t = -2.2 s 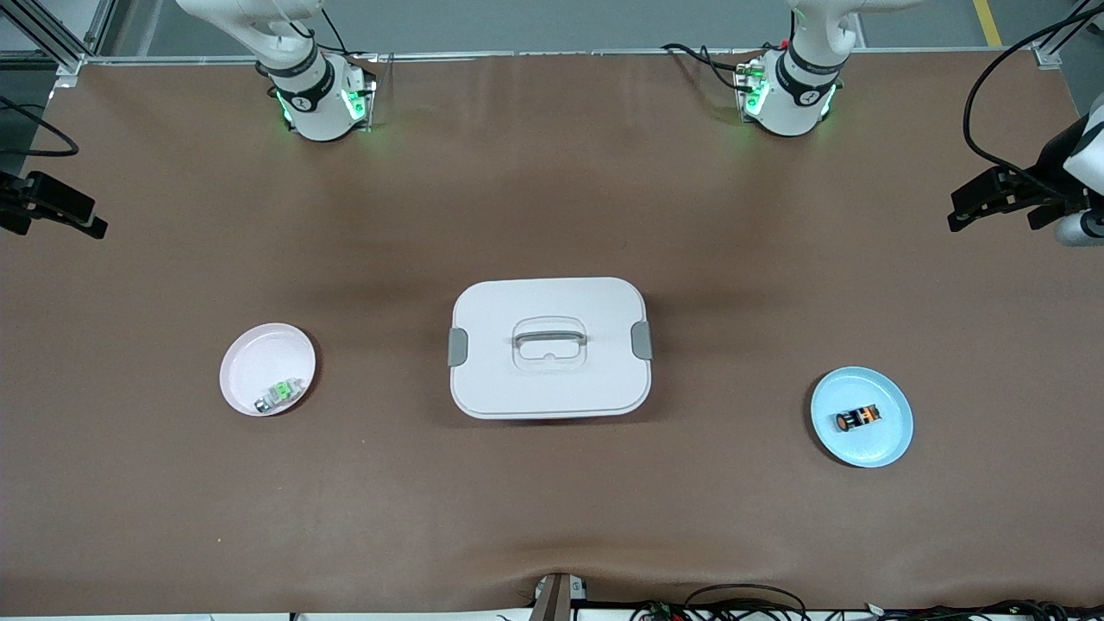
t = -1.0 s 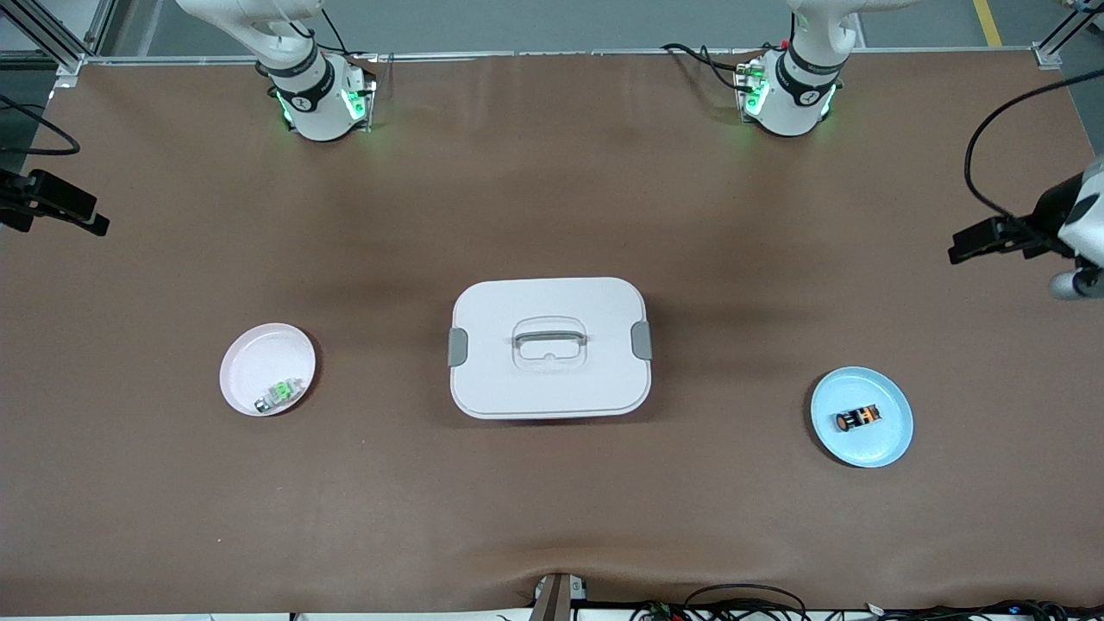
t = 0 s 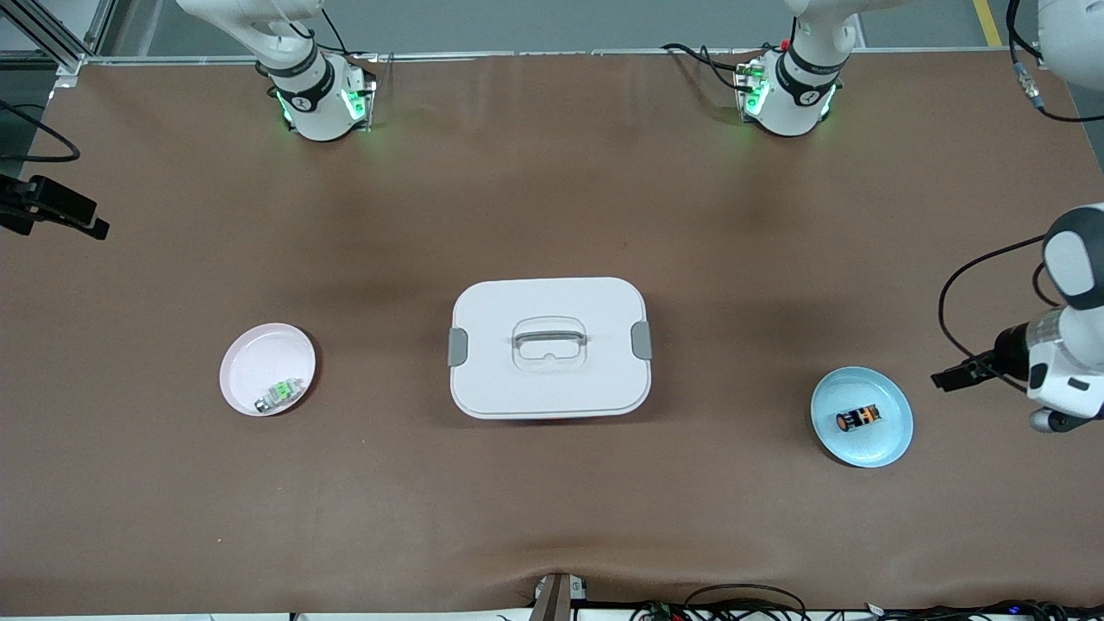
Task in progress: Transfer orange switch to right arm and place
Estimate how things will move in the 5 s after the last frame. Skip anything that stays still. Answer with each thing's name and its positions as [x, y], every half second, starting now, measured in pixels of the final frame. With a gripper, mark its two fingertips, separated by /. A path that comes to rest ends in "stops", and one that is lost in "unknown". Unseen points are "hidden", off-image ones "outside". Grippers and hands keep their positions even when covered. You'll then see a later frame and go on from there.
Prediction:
robot's left gripper: [937, 381]/[984, 360] [893, 398]/[936, 376] [871, 414]/[911, 392] [850, 429]/[887, 405] [844, 429]/[881, 405] [844, 431]/[883, 410] [843, 437]/[881, 415] [842, 436]/[880, 414] [836, 436]/[873, 414] stops

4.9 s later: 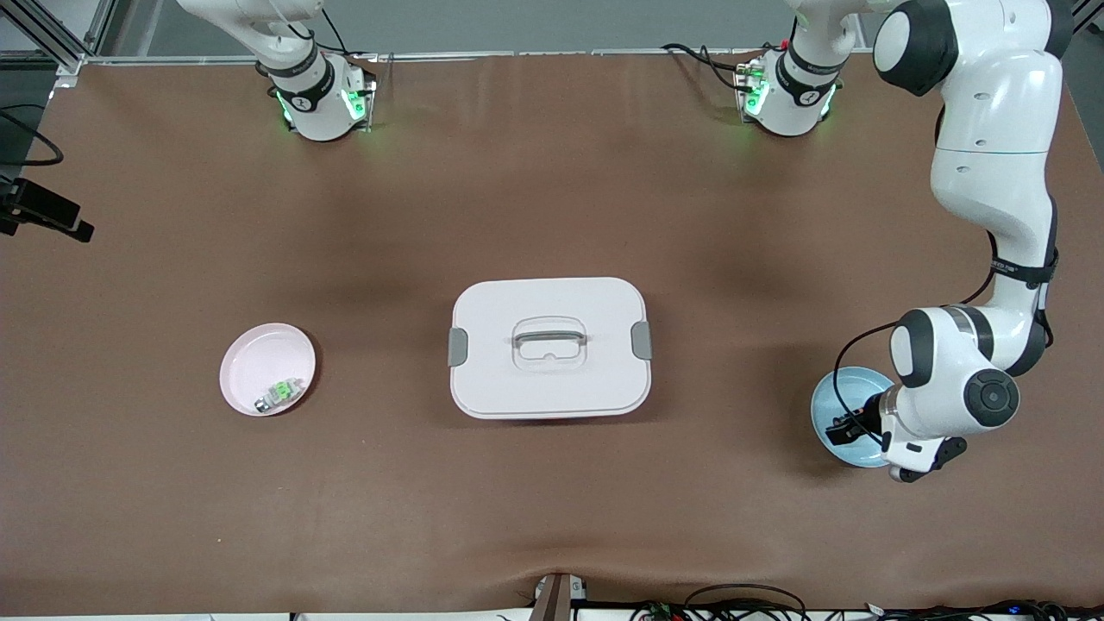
orange and black switch: [857, 417] [858, 419] [873, 405] [877, 367] [807, 316] [695, 262] [595, 208] [509, 167] [465, 154] [458, 156] [452, 157]
robot's left gripper: [833, 432]/[868, 411] [838, 431]/[866, 414] [856, 417]/[886, 399] [862, 382]/[889, 355] [793, 343]/[805, 301] [677, 303]/[681, 255] [600, 260]/[597, 204] [488, 202]/[491, 151] [448, 188]/[455, 139] stops
robot's right gripper: [18, 228]/[87, 235] [13, 228]/[83, 235] [14, 228]/[84, 235] [18, 229]/[88, 235] [21, 229]/[91, 235] [12, 228]/[84, 234] [20, 227]/[92, 232] [66, 227]/[136, 226] [188, 213]/[239, 195] [280, 192]/[330, 175] [337, 174]/[388, 163]

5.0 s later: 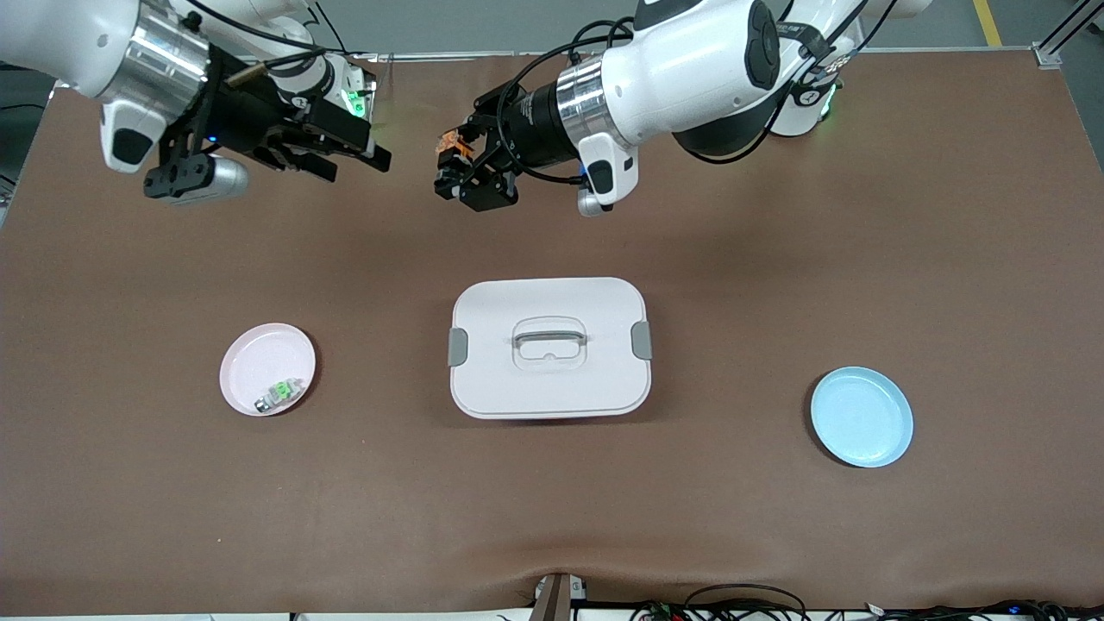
orange and black switch: [452, 157] [453, 158] [455, 160] [457, 164] [457, 165] [457, 166] [458, 166] [459, 169] [454, 178] [373, 203] [291, 252]
robot's left gripper: [440, 191]/[448, 143] [441, 192]/[448, 144] [443, 195]/[450, 147] [445, 197]/[452, 149] [445, 197]/[452, 149] [446, 199]/[453, 151] [446, 198]/[453, 151] [447, 200]/[456, 145] [458, 209]/[468, 148] [520, 250]/[535, 195] [674, 337]/[676, 278]
robot's right gripper: [337, 174]/[387, 164] [378, 152]/[430, 148] [409, 150]/[464, 143] [422, 155]/[477, 147] [433, 159]/[488, 151] [455, 161]/[479, 157] [455, 160]/[479, 157] [455, 160]/[479, 156] [452, 163]/[477, 157] [361, 202]/[385, 184] [272, 260]/[291, 237]

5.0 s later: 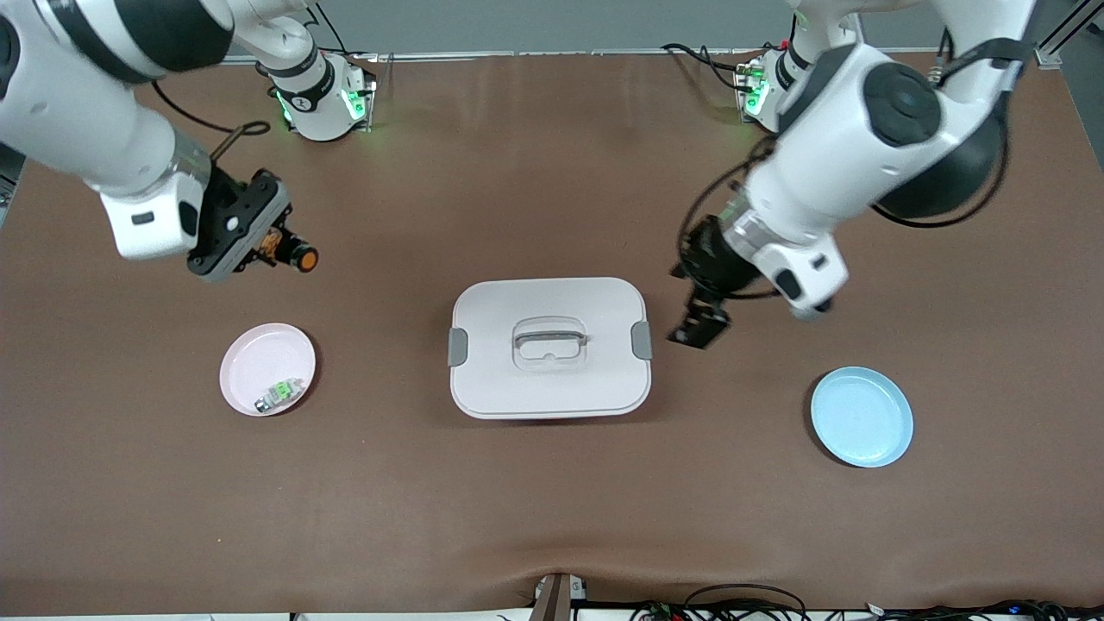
orange and black switch: [292, 252] [259, 288] [245, 305] [239, 325] [241, 346] [247, 355] [257, 358] stops
robot's left gripper: [673, 336]/[675, 277] [795, 370]/[795, 309] [858, 383]/[869, 326] [931, 382]/[966, 337] [987, 349]/[1047, 324] [975, 319]/[1047, 305] [954, 269]/[1027, 260] [948, 252]/[1020, 243] [956, 261]/[1028, 252] stops
robot's right gripper: [273, 260]/[291, 237] [241, 302]/[255, 280] [228, 315]/[240, 294] [221, 333]/[231, 313] [223, 356]/[233, 336] [228, 365]/[237, 346] [241, 367]/[249, 348] [242, 371]/[253, 346] [213, 372]/[235, 329] [159, 349]/[201, 313] [110, 320]/[172, 307]

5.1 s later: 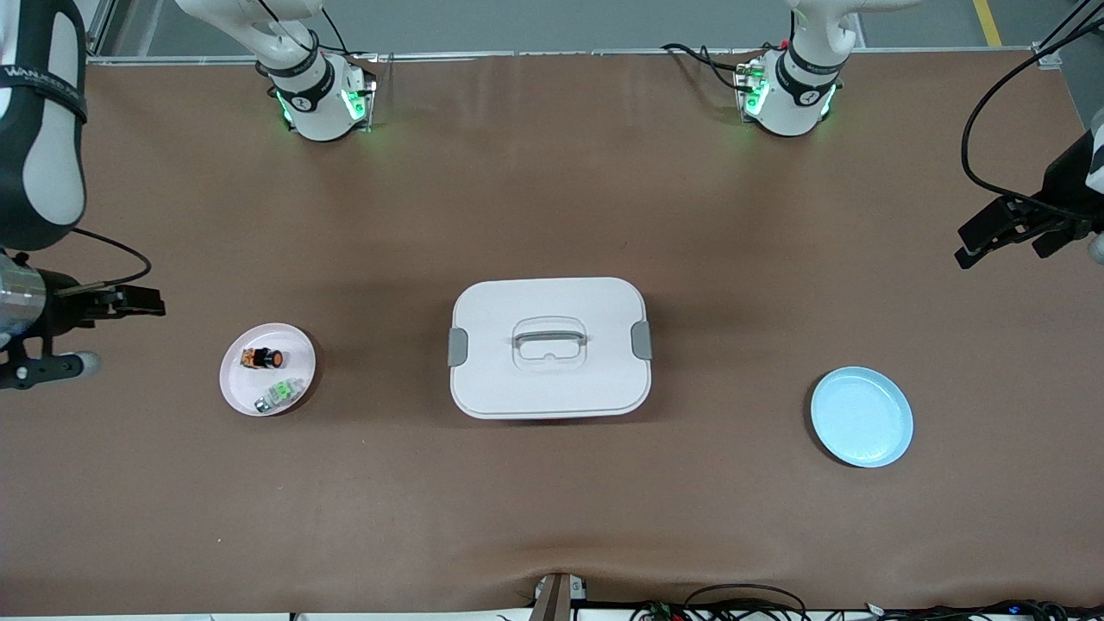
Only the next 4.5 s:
robot's left gripper: [962, 263]/[1033, 253] [965, 263]/[1036, 253] [966, 263]/[1037, 253] [965, 263]/[1037, 253] [959, 266]/[1029, 256] [944, 272]/[1010, 263] stops
robot's right gripper: [94, 320]/[159, 308] [50, 319]/[122, 308] [21, 270]/[91, 266] [0, 251]/[72, 248] [19, 237]/[89, 233] [33, 233]/[103, 228] [23, 231]/[94, 229] [29, 233]/[100, 229] [25, 231]/[96, 229] [18, 226]/[89, 226]

